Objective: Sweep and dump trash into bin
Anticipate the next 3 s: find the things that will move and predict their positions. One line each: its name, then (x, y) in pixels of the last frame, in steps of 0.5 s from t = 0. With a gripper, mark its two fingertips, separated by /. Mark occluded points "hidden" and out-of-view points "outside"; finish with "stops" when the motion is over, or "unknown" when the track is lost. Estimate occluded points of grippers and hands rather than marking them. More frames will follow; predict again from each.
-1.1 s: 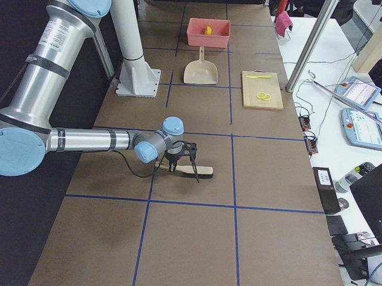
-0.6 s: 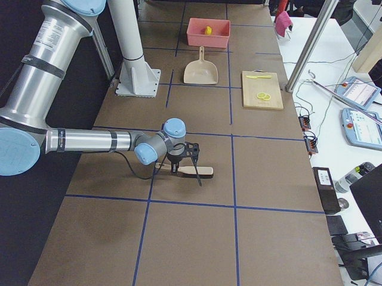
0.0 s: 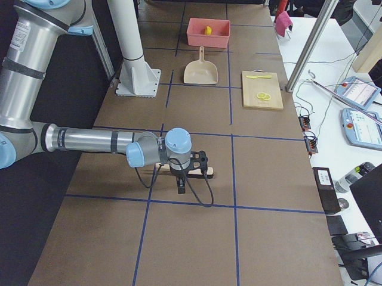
robot's right gripper: (180, 168)/(181, 187) (186, 177)/(187, 198) (193, 178)/(194, 199) stops

